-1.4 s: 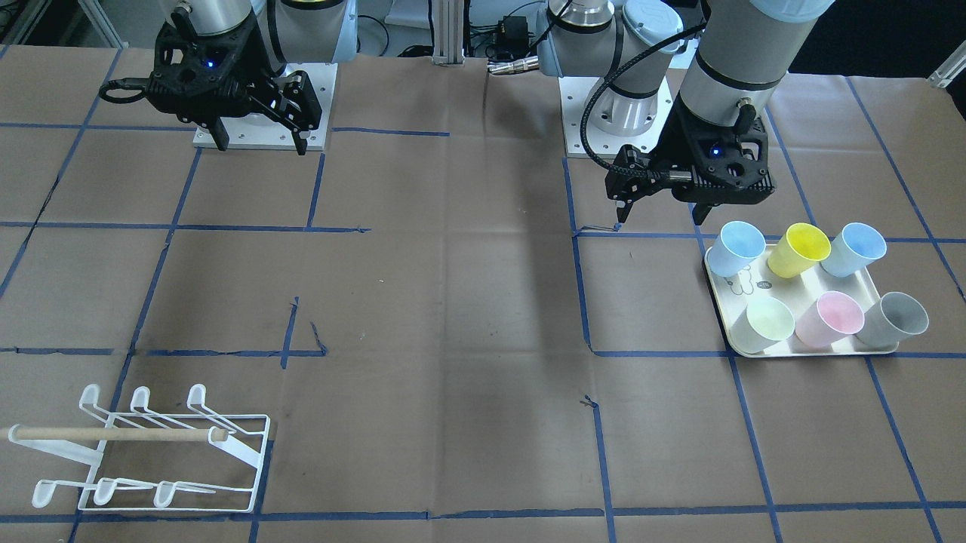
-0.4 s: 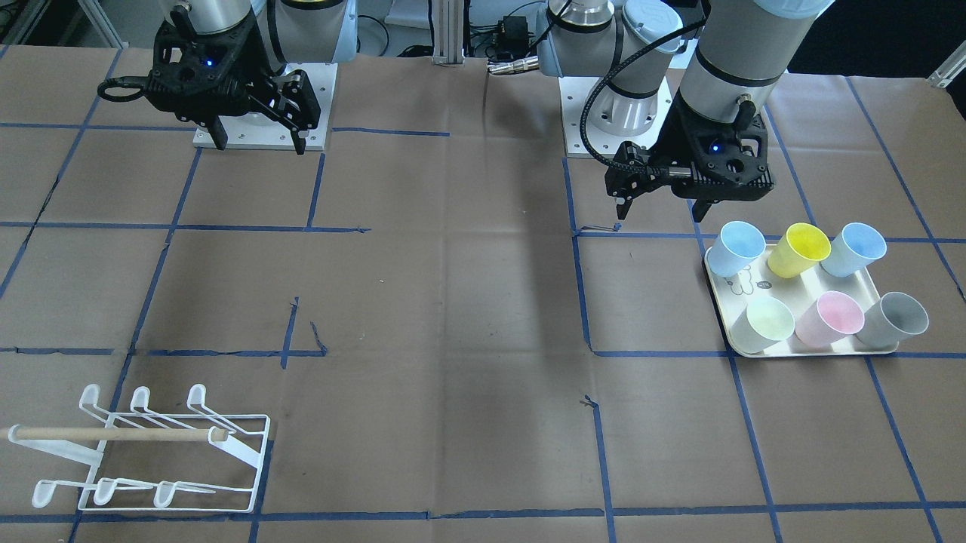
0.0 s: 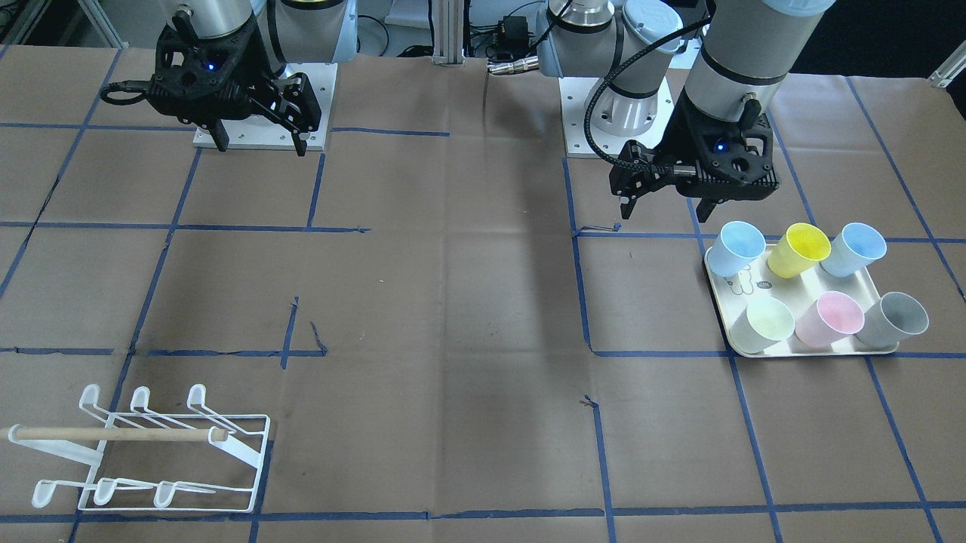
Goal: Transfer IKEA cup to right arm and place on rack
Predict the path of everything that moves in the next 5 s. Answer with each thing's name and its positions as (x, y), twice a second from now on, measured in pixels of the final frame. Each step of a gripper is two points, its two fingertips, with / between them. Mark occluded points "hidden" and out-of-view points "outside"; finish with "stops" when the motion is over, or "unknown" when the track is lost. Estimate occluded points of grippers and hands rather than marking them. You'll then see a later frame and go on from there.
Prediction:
pale white cup: (762, 323) (762, 323) (762, 323) (762, 323) (762, 323) (762, 323) (762, 323) (770, 322) (781, 321) (799, 315) (781, 309)
robot's left gripper: (703, 220)/(635, 216) (794, 223)/(728, 224) (828, 225)/(769, 227) (809, 259)/(753, 260) (778, 294)/(726, 295) (767, 310)/(716, 309) (767, 313)/(717, 312) (757, 317)/(728, 315) (759, 315)/(758, 315) (784, 299)/(782, 299) (740, 290)/(738, 289)
robot's right gripper: (300, 151)/(229, 146) (301, 151)/(231, 147) (302, 153)/(232, 148) (302, 153)/(232, 148) (302, 153)/(232, 149) (303, 154)/(233, 150) (304, 159)/(234, 154) (306, 165)/(237, 160) (309, 211)/(241, 209) (347, 229)/(280, 240) (365, 214)/(312, 231)

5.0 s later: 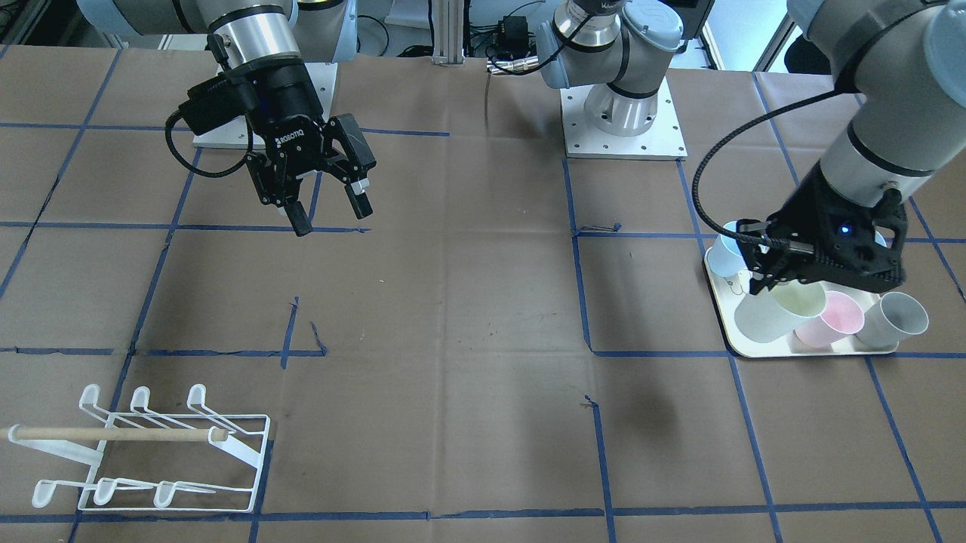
pale white cup: (779, 309) (683, 313) (587, 316) (515, 304) (478, 268) (444, 235) (437, 230) stops
robot's left gripper: (730, 290)/(728, 289) (625, 281)/(623, 280) (557, 294)/(556, 293) (512, 269)/(511, 267) (471, 227)/(470, 225) (445, 204)/(445, 203) (441, 201)/(440, 199) (435, 197)/(434, 195) (434, 196)/(433, 195) (434, 196)/(433, 195) (444, 213)/(434, 195)
robot's right gripper: (366, 212)/(315, 229) (375, 177)/(345, 208) (365, 136)/(362, 178) (358, 144)/(375, 174) (362, 161)/(379, 183) (375, 190)/(384, 209) (387, 206)/(392, 221) (409, 225)/(410, 235) (415, 234)/(414, 243) (421, 238)/(420, 245) (423, 241)/(421, 247)

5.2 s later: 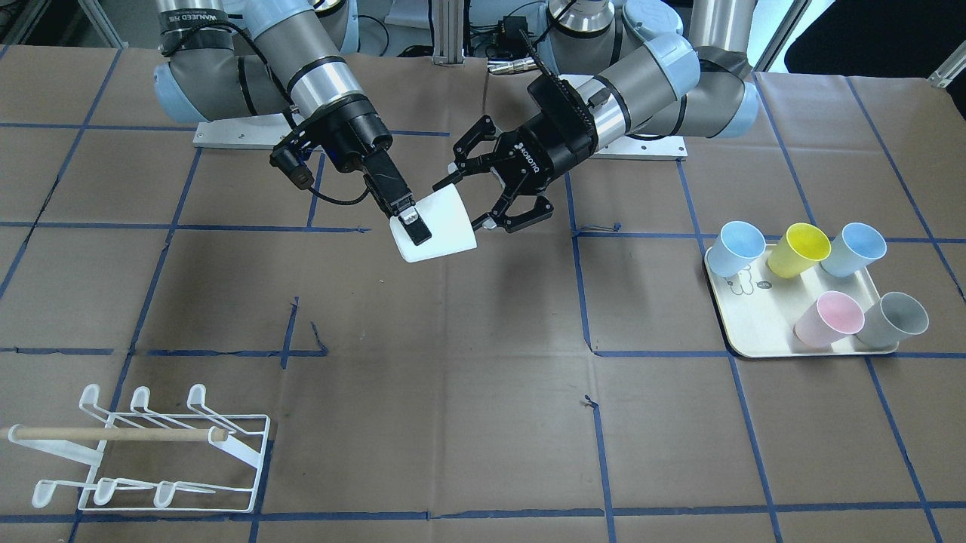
pale white cup: (432, 225) (402, 250) (373, 274) (296, 337) (198, 415) (171, 444) (147, 471) (127, 496) (146, 497) (166, 497) (181, 498)
robot's left gripper: (457, 228)/(435, 195) (498, 247)/(454, 189) (585, 272)/(530, 223) (663, 315)/(600, 294) (680, 256)/(612, 257) (690, 189)/(621, 190) (727, 197)/(660, 198) (759, 201)/(696, 199) (801, 200)/(744, 198) (775, 202)/(722, 200) (752, 224)/(703, 223)
robot's right gripper: (422, 240)/(421, 247) (421, 242)/(420, 248) (375, 268)/(377, 277) (288, 336)/(273, 349) (202, 411)/(159, 421) (134, 476)/(67, 476) (125, 505)/(60, 503) (148, 508)/(86, 505) (173, 496)/(105, 494) (176, 493)/(97, 490) (161, 483)/(76, 481)

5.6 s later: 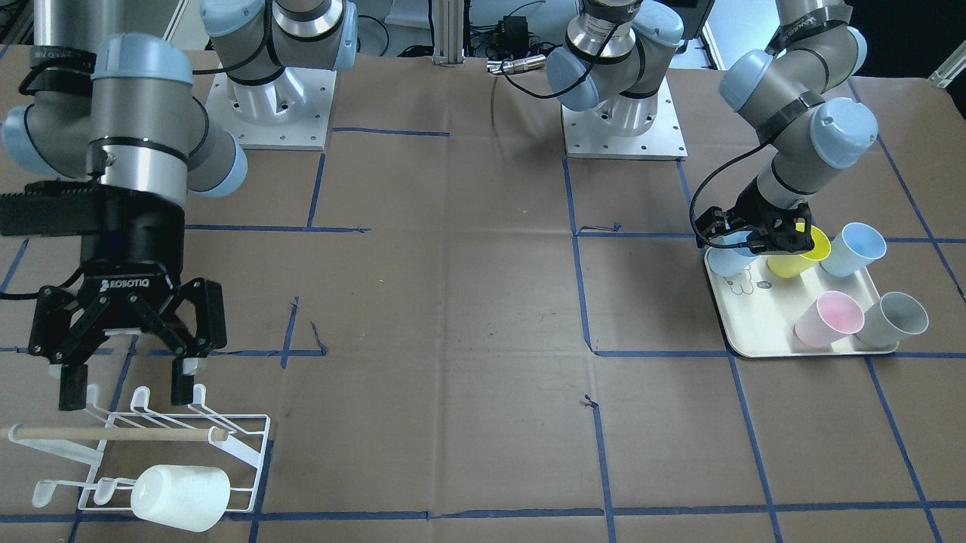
light blue cup: (735, 247) (738, 249) (744, 251) (747, 266) (729, 296) (673, 307) (601, 307) (528, 308) (501, 294) (476, 272) (450, 251)
robot's left gripper: (746, 243)/(700, 244) (749, 242)/(709, 244) (738, 248)/(730, 249) (763, 256)/(762, 256) (740, 272)/(738, 272) (649, 308)/(648, 307) (597, 326)/(595, 325) (518, 284)/(516, 282) (471, 239)/(470, 237) (446, 221)/(445, 220) (446, 221)/(445, 219)
robot's right gripper: (179, 396)/(78, 401) (246, 298)/(181, 313) (319, 245)/(292, 273) (334, 219)/(331, 249) (339, 219)/(341, 245) (337, 204)/(348, 229) (341, 219)/(353, 234) (355, 240)/(365, 246) (371, 251)/(387, 252) (396, 256)/(407, 256) (403, 257)/(412, 254)

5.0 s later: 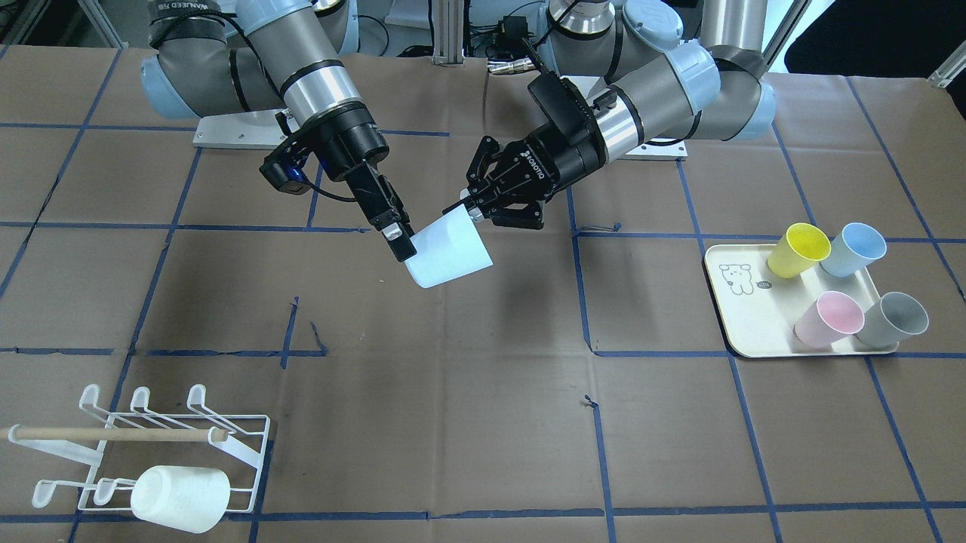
light blue cup: (448, 249) (448, 249) (448, 249) (448, 249) (446, 250) (438, 257) (431, 263) (381, 290) (260, 350) (132, 412) (59, 455)
robot's left gripper: (446, 221)/(445, 219) (446, 221)/(445, 219) (446, 221)/(445, 219) (446, 221)/(445, 219) (446, 221)/(445, 219) (454, 232)/(440, 206) (478, 246)/(442, 187) (563, 267)/(513, 209) (681, 307)/(611, 268) (709, 275)/(640, 269) (697, 231)/(629, 233)
robot's right gripper: (405, 257)/(414, 254) (419, 254)/(426, 250) (423, 255)/(430, 251) (433, 267)/(438, 260) (441, 269)/(443, 263) (444, 270)/(446, 265) (444, 271)/(446, 266) (394, 307)/(394, 305) (268, 366)/(267, 367) (115, 437)/(100, 430) (3, 511)/outside

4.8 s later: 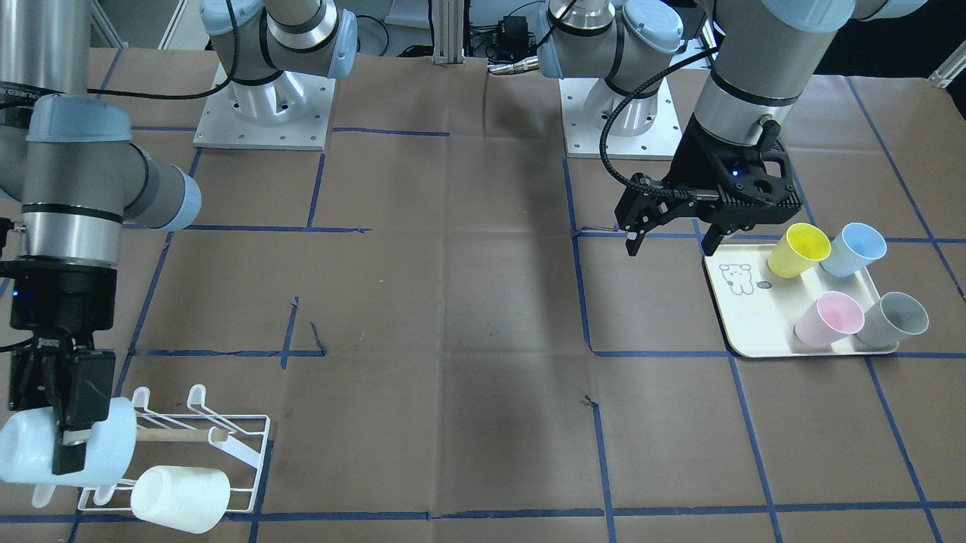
light blue cup: (68, 443) (50, 466) (31, 490) (18, 509) (39, 507) (60, 504) (70, 500) stops
robot's right gripper: (56, 474)/(24, 464) outside outside outside (15, 519)/outside (23, 512)/outside outside (2, 469)/outside (104, 421)/(18, 416) (229, 348)/(146, 349) (287, 245)/(210, 247)

